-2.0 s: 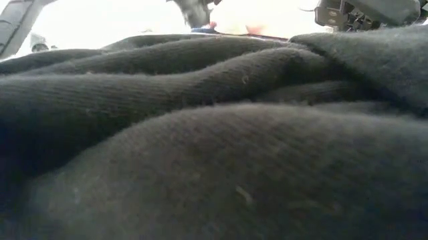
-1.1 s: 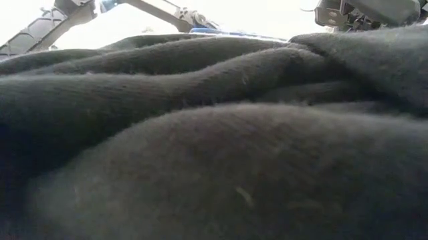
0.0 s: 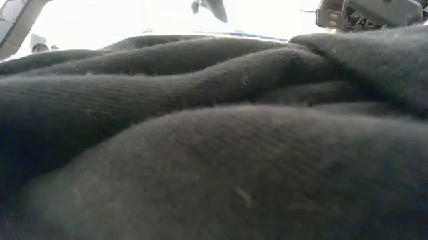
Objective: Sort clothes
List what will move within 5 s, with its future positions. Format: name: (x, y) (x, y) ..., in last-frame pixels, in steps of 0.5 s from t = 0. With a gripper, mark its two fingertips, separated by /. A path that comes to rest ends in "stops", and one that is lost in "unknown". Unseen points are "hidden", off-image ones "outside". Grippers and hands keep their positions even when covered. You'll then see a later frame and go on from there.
white sock with blue toe: hidden hidden hidden hidden hidden hidden hidden hidden hidden (272, 11) (282, 26)
robot's left gripper: (226, 23)/(226, 23) outside (146, 27)/(146, 27) (119, 65)/(119, 65) (115, 89)/(115, 89) (117, 86)/(117, 86) stops
robot's right gripper: (308, 94)/(309, 97) (307, 93)/(309, 97) (303, 88)/(305, 93) (302, 87)/(304, 93) (282, 87)/(286, 93) (257, 147)/(268, 146) (261, 148)/(262, 148) (282, 58)/(282, 58) outside outside (290, 14)/(290, 15)

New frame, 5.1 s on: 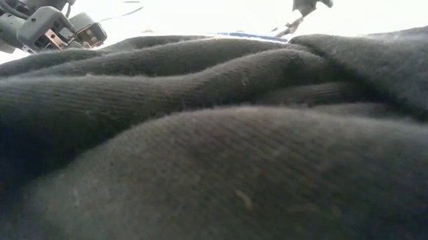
robot's left gripper: (119, 85)/(119, 85) (120, 83)/(120, 83) (128, 73)/(128, 73) (128, 65)/(128, 65) (127, 57)/(127, 57) (128, 58)/(128, 58) (128, 65)/(127, 64) (135, 85)/(131, 80) (146, 111)/(144, 107) (157, 132)/(155, 127) (157, 136)/(155, 131)
robot's right gripper: (290, 22)/(291, 22) (295, 51)/(302, 51) (294, 36)/(304, 39) (311, 14)/(319, 22) (317, 34)/(324, 42) (278, 77)/(281, 88) (239, 133)/(245, 136) (232, 140)/(239, 143) (236, 159)/(242, 159) (238, 160)/(239, 160) (263, 84)/(263, 84)

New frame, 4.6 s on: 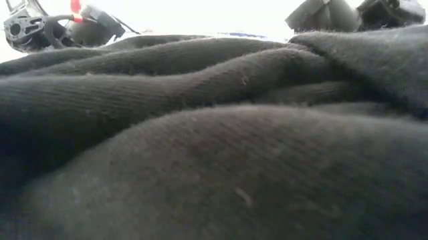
gray sock with pink toe: hidden (265, 40) (254, 5) (271, 7) (288, 21) hidden hidden hidden hidden hidden hidden
robot's left gripper: (157, 135)/(155, 130) (157, 136)/(155, 131) (157, 135)/(156, 131) (159, 133)/(158, 129) (159, 133)/(158, 129) (159, 132)/(158, 128) (160, 132)/(158, 128) (160, 132)/(158, 128) (160, 132)/(159, 128) (160, 133)/(159, 129) (153, 141)/(152, 140)
robot's right gripper: (242, 154)/(242, 154) (270, 61)/(270, 61) outside outside (289, 15)/(289, 15) (294, 48)/(295, 48) (293, 63)/(295, 64) (292, 62)/(296, 64) (300, 35)/(303, 38) (323, 2)/(324, 9) (323, 19)/(321, 28)

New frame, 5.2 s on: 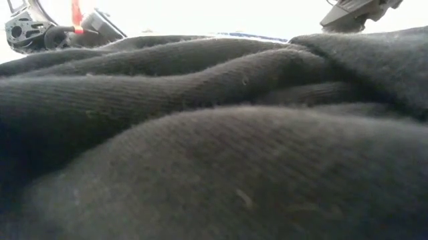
white sock with lavender trim: hidden hidden hidden hidden (159, 30) hidden hidden (216, 23) hidden hidden hidden
robot's left gripper: (150, 147)/(149, 146) (152, 159)/(152, 158) (151, 155)/(151, 155) (158, 112)/(158, 112) (157, 57)/(157, 57) outside outside (213, 31)/(214, 31) (200, 67)/(204, 67) (203, 65)/(209, 64) (201, 29)/(205, 24)
robot's right gripper: (322, 20)/(319, 30) (312, 35)/(309, 46) (297, 94)/(295, 99) (305, 130)/(303, 133) (305, 129)/(303, 132) (303, 128)/(302, 130) stops

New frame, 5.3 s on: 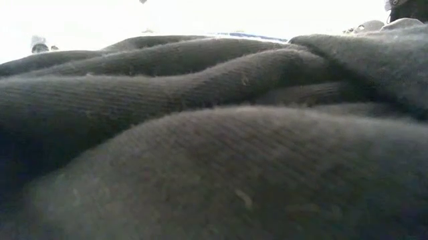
bright blue garment: hidden hidden hidden hidden hidden hidden hidden (74, 47) (130, 23) (150, 19) (191, 16)
robot's left gripper: outside (124, 31)/(124, 20) (55, 90)/(57, 81) (24, 118)/(27, 110) outside outside (26, 134)/(26, 134) (89, 45)/(89, 45) outside outside outside

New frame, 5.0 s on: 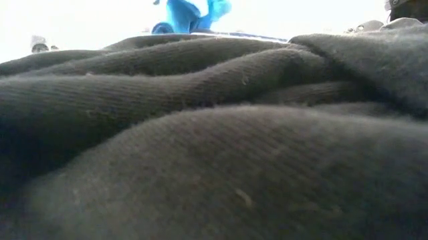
bright blue garment: (191, 16) (228, 17) (264, 27) (267, 40) hidden hidden hidden hidden hidden hidden hidden
robot's left gripper: outside outside outside (268, 62)/(268, 62) (273, 90)/(275, 88) (276, 76)/(281, 68) (256, 54)/(261, 47) (229, 31)/(233, 24) outside outside (154, 37)/(153, 31)

